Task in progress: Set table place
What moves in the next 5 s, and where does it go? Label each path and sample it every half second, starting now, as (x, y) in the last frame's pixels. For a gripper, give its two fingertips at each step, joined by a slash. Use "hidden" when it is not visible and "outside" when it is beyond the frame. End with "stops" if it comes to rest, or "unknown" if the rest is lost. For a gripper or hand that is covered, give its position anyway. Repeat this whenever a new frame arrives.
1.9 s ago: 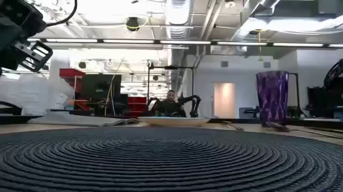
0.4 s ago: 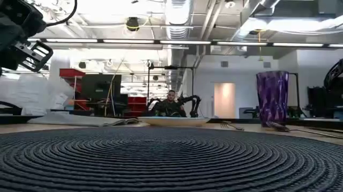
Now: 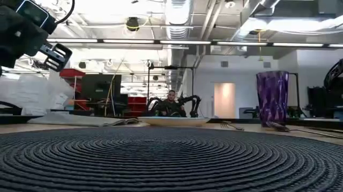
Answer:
left gripper: (43, 36)/(47, 35) (44, 35)/(49, 34) (84, 53)/(85, 53) (94, 55)/(95, 55) (97, 44)/(98, 44) (97, 17)/(98, 17) (101, 30)/(102, 29) (83, 71)/(85, 70) (65, 96)/(68, 95) (52, 120)/(55, 118) (54, 124)/(57, 122)

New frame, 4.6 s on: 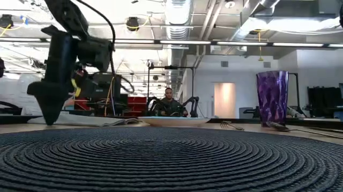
grey cloth napkin: (80, 120) (80, 120) (80, 120) (80, 120) (83, 119) (86, 119) (88, 118) (97, 113) (99, 107) (104, 109) (112, 113)
left gripper: (49, 125)/(52, 123) (55, 123)/(58, 122) (61, 122)/(64, 120) (72, 120)/(77, 117) (79, 118)/(84, 114) (85, 115)/(89, 113) (92, 112)/(94, 111) (102, 99)/(104, 98) (109, 93)/(111, 92) (114, 100)/(116, 99) (117, 105)/(119, 104)

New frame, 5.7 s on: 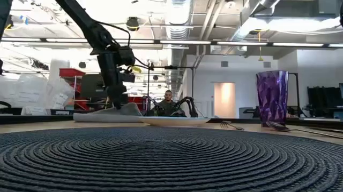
left gripper: (118, 109)/(121, 108) (115, 100)/(121, 99) (108, 111)/(112, 110) (111, 111)/(114, 110) (115, 105)/(118, 104) (113, 109)/(116, 108) (110, 114)/(114, 113) (116, 114)/(120, 113) (113, 114)/(120, 113) (110, 114)/(115, 113) (115, 114)/(118, 113)

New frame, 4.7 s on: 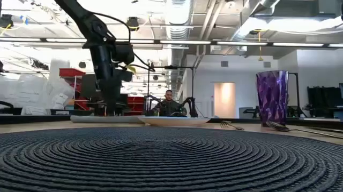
grey cloth napkin: (107, 119) (107, 119) (107, 119) (107, 119) (106, 119) (103, 119) (90, 119) (87, 120) stops
left gripper: (110, 114)/(113, 113) (118, 115)/(121, 114) (117, 107)/(120, 106) (119, 107)/(122, 106) (123, 114)/(126, 113) (121, 119)/(123, 118) (92, 119)/(95, 118) (118, 96)/(121, 95) (120, 110)/(123, 108) (118, 115)/(122, 113) (117, 120)/(120, 117)

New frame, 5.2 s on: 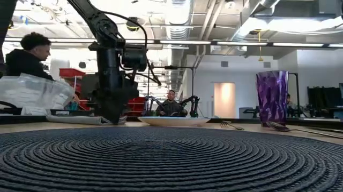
grey cloth napkin: (87, 120) (86, 120) (85, 120) (87, 119) (88, 118) (80, 116) (72, 114) (60, 108) (39, 107) (16, 116) (16, 119)
left gripper: (115, 125)/(117, 122) (113, 125)/(114, 122) (105, 125)/(107, 123) (107, 121)/(108, 120) (105, 118)/(106, 116) (89, 114)/(91, 113) (73, 111)/(76, 109) (59, 97)/(61, 96) (31, 95)/(34, 94) outside outside

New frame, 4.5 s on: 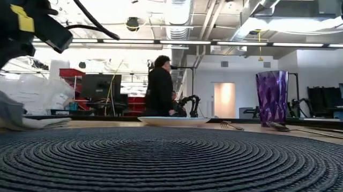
grey cloth napkin: (16, 116) (16, 119) (16, 122) (16, 124) (16, 124) (16, 124) (15, 124) (11, 124) (11, 124) (13, 124) (15, 124)

